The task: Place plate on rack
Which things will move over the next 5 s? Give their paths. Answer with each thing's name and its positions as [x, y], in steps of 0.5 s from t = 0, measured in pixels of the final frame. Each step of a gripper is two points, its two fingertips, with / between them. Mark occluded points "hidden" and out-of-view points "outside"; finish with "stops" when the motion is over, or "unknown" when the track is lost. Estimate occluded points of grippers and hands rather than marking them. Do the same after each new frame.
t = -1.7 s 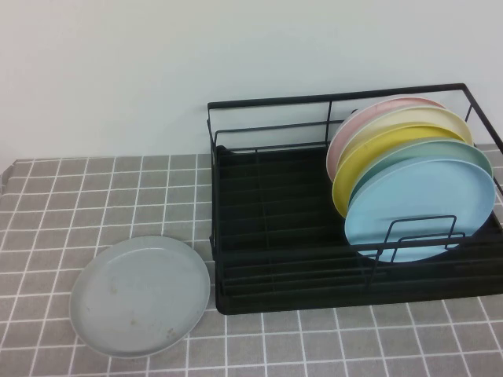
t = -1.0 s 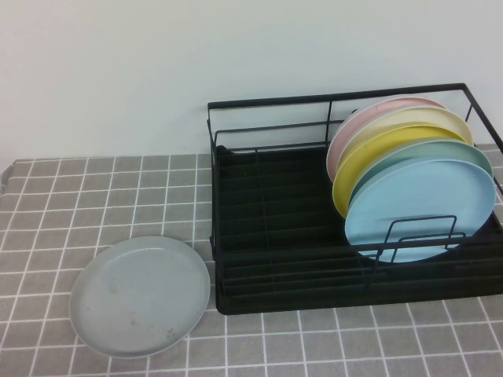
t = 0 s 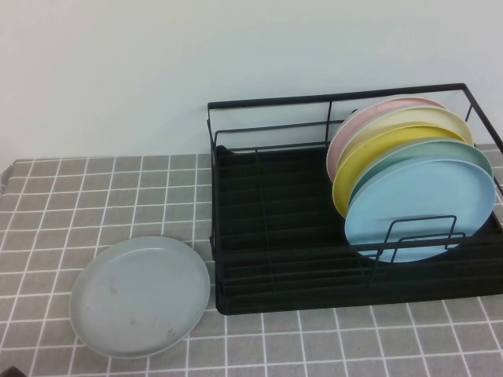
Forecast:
gray plate: [140, 296] [140, 296] [140, 296] [140, 296] [140, 296] [140, 296] [140, 296] [140, 296] [139, 293] [120, 259] [116, 229]
robot's left gripper: outside outside outside [63, 213]/[63, 213] [53, 231]/[53, 231] [31, 257]/[55, 249] [72, 292]/[87, 285] [83, 295]/[95, 289] [94, 296]/[94, 296] [75, 266]/[75, 266] [27, 183]/[27, 183]
robot's right gripper: outside outside outside outside outside [460, 268]/[460, 268] [444, 270]/[444, 270] [439, 269]/[439, 269] [438, 269]/[438, 269] [438, 271]/[438, 271] [436, 280]/[436, 280]

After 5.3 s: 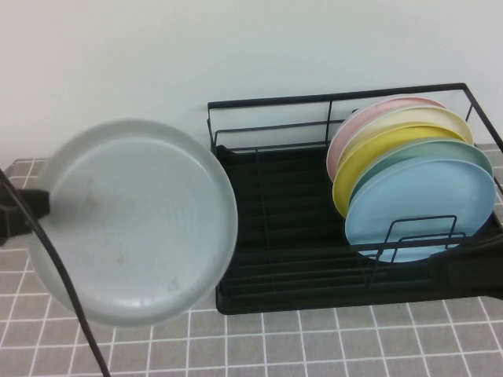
gray plate: [132, 222] [163, 227] [259, 232] [319, 245] [369, 245] [406, 253] [457, 159] [443, 183] [437, 192] [432, 216] [428, 227]
robot's left gripper: [52, 193]/[53, 193] [81, 198]/[81, 198] [173, 196]/[174, 196] [231, 210]/[231, 210] [264, 195]/[284, 201] [269, 179]/[288, 182] [202, 178]/[202, 179] [182, 211]/[183, 211] [171, 226]/[172, 226] [158, 203]/[158, 203] [158, 210]/[158, 210]
robot's right gripper: [427, 272]/[427, 272] [412, 217]/[420, 214] [411, 220]/[421, 213] [413, 234]/[425, 224] [422, 233]/[426, 230] [454, 256]/[460, 250] outside [490, 156]/[493, 145] [475, 170]/[476, 159] [458, 193]/[457, 176] [435, 184]/[444, 140]

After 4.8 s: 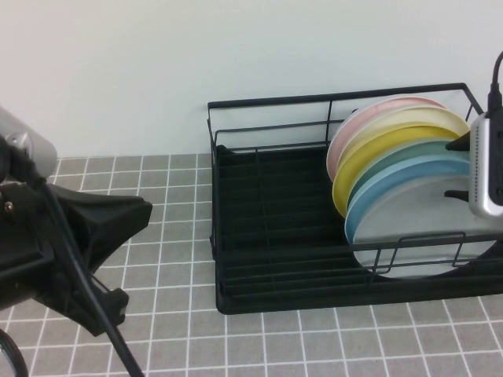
robot's left gripper: [158, 204]/[158, 204] [185, 221]/[185, 221] [184, 231]/[184, 231] [169, 178]/[169, 178] [169, 178]/[169, 178] [88, 161]/[88, 161] outside outside outside stops
robot's right gripper: [449, 198]/[451, 156] [477, 72]/[485, 63] outside outside outside outside outside outside outside outside outside

